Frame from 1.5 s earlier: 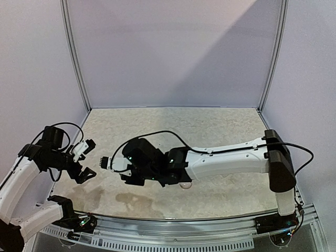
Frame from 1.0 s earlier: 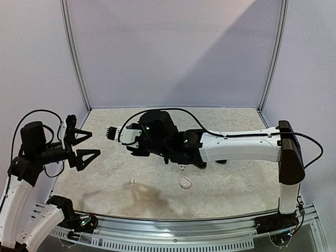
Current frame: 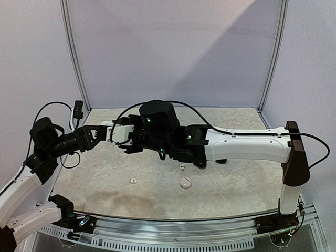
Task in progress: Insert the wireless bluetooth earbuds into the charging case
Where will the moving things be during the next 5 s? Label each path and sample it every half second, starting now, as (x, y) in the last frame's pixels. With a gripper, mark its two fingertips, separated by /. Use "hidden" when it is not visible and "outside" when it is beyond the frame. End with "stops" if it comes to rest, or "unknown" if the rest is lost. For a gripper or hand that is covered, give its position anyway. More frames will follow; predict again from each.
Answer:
white charging case: (110, 127) (109, 135) (108, 142) (108, 146) (108, 146) (108, 146) (109, 145) (110, 146) (111, 149) (113, 148) (113, 147)
robot's left gripper: (108, 128)/(109, 129) (108, 131)/(108, 133) (106, 141)/(107, 147) (107, 144)/(107, 149) (107, 144)/(107, 157) (108, 144)/(108, 153) (109, 146)/(109, 151) (109, 146)/(109, 152) (110, 151)/(111, 157) (112, 151)/(112, 156) (112, 149)/(112, 153)
robot's right gripper: (113, 134)/(114, 122) (113, 141)/(115, 119) (119, 146)/(120, 127) (115, 150)/(115, 144) (116, 151)/(116, 145) (116, 149)/(116, 144) (115, 150)/(116, 141) (114, 147)/(116, 135) (117, 143)/(118, 135) (118, 140)/(120, 130) (149, 114)/(152, 110)

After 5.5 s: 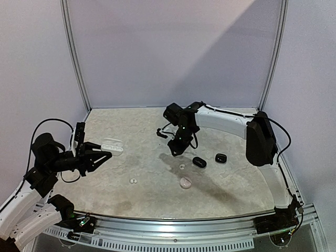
robot's right gripper: (174, 155)/(177, 152) (183, 163)/(184, 162) (188, 169)/(189, 169) (190, 171)/(192, 169) (180, 159)/(182, 156) (183, 167)/(184, 164) (187, 171)/(188, 168) (189, 174)/(191, 172) (189, 173)/(192, 169) (181, 164)/(183, 161) (185, 169)/(186, 167)

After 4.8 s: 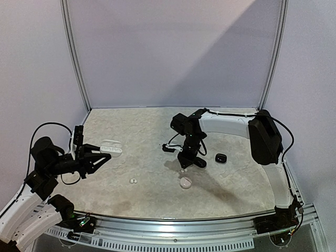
white charging case: (111, 149) (111, 149) (110, 149) (108, 149) (104, 148) (106, 147) (106, 142) (106, 147) (106, 151) (107, 153) (109, 156)
white earbud: (184, 171) (185, 172) (186, 172) (185, 166) (156, 134) (139, 140) (153, 162) (154, 183) (156, 200) stops
robot's left gripper: (110, 151)/(110, 155) (110, 151)/(110, 155) (110, 151)/(110, 155) (107, 151)/(107, 156) (104, 149)/(104, 157) (108, 143)/(108, 149) (104, 142)/(104, 148) (104, 148)/(104, 153) (105, 150)/(105, 155) (106, 153)/(106, 158) (108, 155)/(107, 161)
robot's right gripper: (184, 167)/(185, 165) (187, 171)/(188, 169) (187, 172)/(187, 172) (186, 162)/(186, 162) (156, 136)/(156, 136) (139, 134)/(139, 134) (154, 169)/(154, 168) (156, 200)/(156, 200) (156, 194)/(163, 188) (120, 162)/(126, 133) (112, 163)/(119, 135)

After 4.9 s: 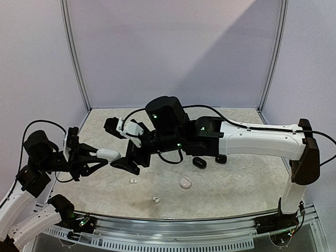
white charging case: (109, 155) (110, 160) (111, 163) (112, 162) (109, 159) (101, 160) (99, 160) stops
white earbud: (156, 200) (156, 200) (156, 200) (156, 200) (156, 200) (156, 200) (156, 200) (155, 202) (154, 204) hidden (158, 208)
robot's left gripper: (108, 155)/(107, 161) (109, 161)/(108, 168) (109, 165)/(109, 171) (112, 165)/(112, 170) (108, 161)/(107, 166) (99, 162)/(99, 168) stops
robot's right gripper: (112, 164)/(119, 137) (113, 163)/(120, 136) (116, 156)/(125, 132) (117, 155)/(125, 130) (134, 132)/(150, 116) (149, 177)/(158, 172) (158, 194)/(162, 192) (155, 197)/(159, 195) (153, 203)/(157, 201) (155, 210)/(158, 208) (158, 209)/(161, 206)

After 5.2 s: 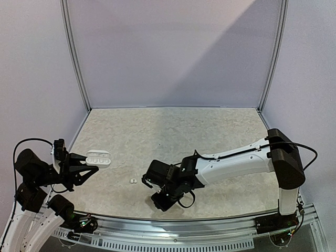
white charging case: (98, 159) (98, 159) (98, 159) (98, 159) (98, 160) (99, 160) (101, 160) (102, 161) (104, 161) stops
white earbud: (158, 208) (158, 208) (158, 208) (158, 208) (142, 186) (109, 145) (96, 155) (97, 162) (99, 163) stops
robot's left gripper: (97, 161)/(97, 166) (97, 161)/(97, 166) (97, 161)/(97, 166) (97, 161)/(97, 166) (95, 164)/(95, 171) (97, 160)/(97, 167) (101, 160)/(101, 167) (102, 161)/(101, 168) stops
robot's right gripper: (157, 207)/(160, 205) (157, 207)/(160, 205) (158, 208)/(161, 205) (158, 207)/(159, 206) (148, 183)/(148, 182) (111, 132)/(112, 131) (98, 156)/(98, 155) (99, 164)/(99, 163) (99, 160)/(99, 159) (103, 160)/(103, 159) (102, 165)/(102, 158)

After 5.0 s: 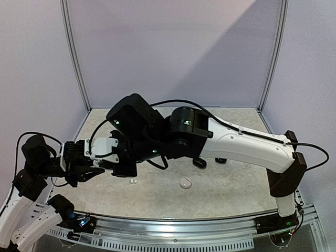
white charging case: (106, 162) (105, 154) (102, 146) (97, 139) (94, 134) (94, 134) (95, 134) (96, 137) (97, 150) (96, 158) (96, 159)
white earbud: (100, 164) (100, 154) (97, 146) (93, 139) (90, 134) (91, 134) (91, 135) (92, 138) (91, 152) (90, 159) (90, 160)
white earbud: (133, 181) (133, 181) (133, 181) (133, 181) (133, 182) (132, 185) (131, 190) (132, 181) (129, 131) (101, 157) (101, 161)
robot's left gripper: (104, 163)/(104, 170) (104, 155)/(104, 161) (97, 141)/(99, 144) (92, 136)/(94, 138) (92, 137)/(95, 139) (93, 137)/(95, 139) (93, 138)/(96, 140) (96, 140)/(98, 144) (96, 153)/(95, 160) (96, 158)/(94, 165) (96, 158)/(95, 166)
robot's right gripper: (102, 165)/(102, 158) (99, 159)/(100, 145) (118, 114)/(126, 106) (131, 164)/(133, 162) (131, 179)/(132, 178) (133, 183)/(134, 182) (131, 188)/(132, 188) (134, 184)/(135, 184) (131, 118)/(132, 118) (105, 157)/(105, 156) (102, 160)/(102, 159)

